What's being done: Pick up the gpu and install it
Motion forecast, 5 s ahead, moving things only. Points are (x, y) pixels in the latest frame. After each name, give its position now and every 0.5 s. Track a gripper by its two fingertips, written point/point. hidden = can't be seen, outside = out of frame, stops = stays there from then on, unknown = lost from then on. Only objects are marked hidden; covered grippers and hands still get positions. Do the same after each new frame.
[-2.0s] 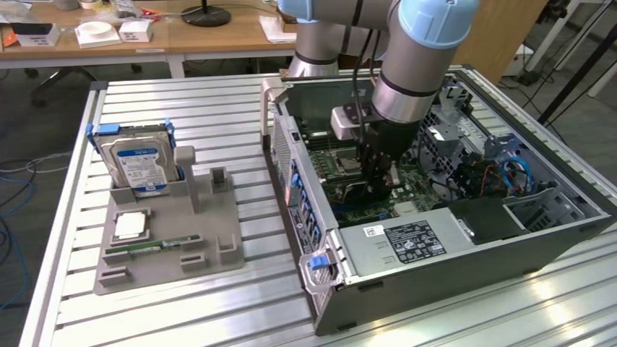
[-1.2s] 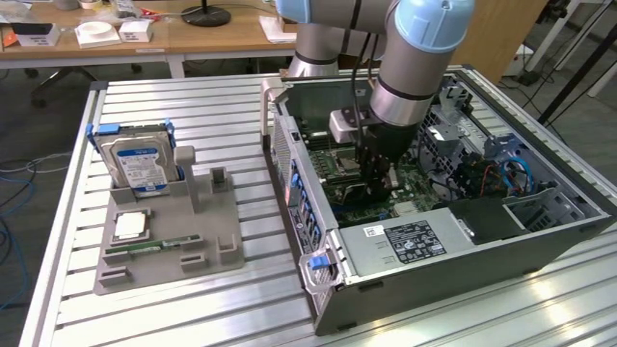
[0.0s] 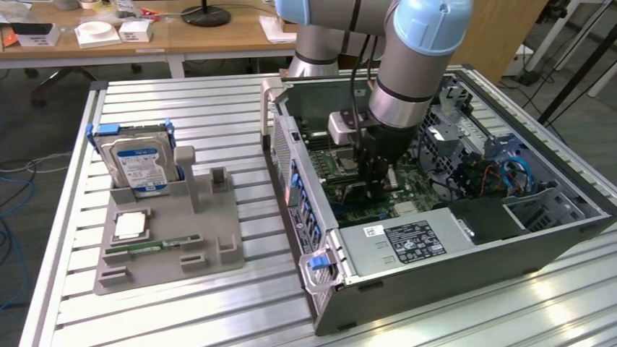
gripper: (360, 190)/(365, 200) (361, 183)/(368, 199) (364, 174)/(371, 190) (365, 175)/(371, 188) (367, 180)/(369, 184) (368, 182)/(368, 182) (368, 182)/(368, 182) (368, 181)/(368, 182) (366, 182)/(366, 182) (362, 184)/(362, 184) (361, 188)/(361, 188)

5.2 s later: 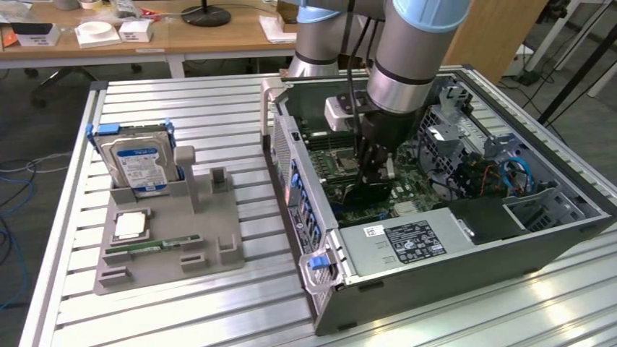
gripper: (361, 188)/(361, 188) (360, 183)/(361, 184) (353, 182)/(353, 183) (344, 183)/(344, 183) (336, 183)/(336, 183) (331, 181)/(331, 182) (326, 180)/(326, 180) (321, 179)/(321, 180) stops

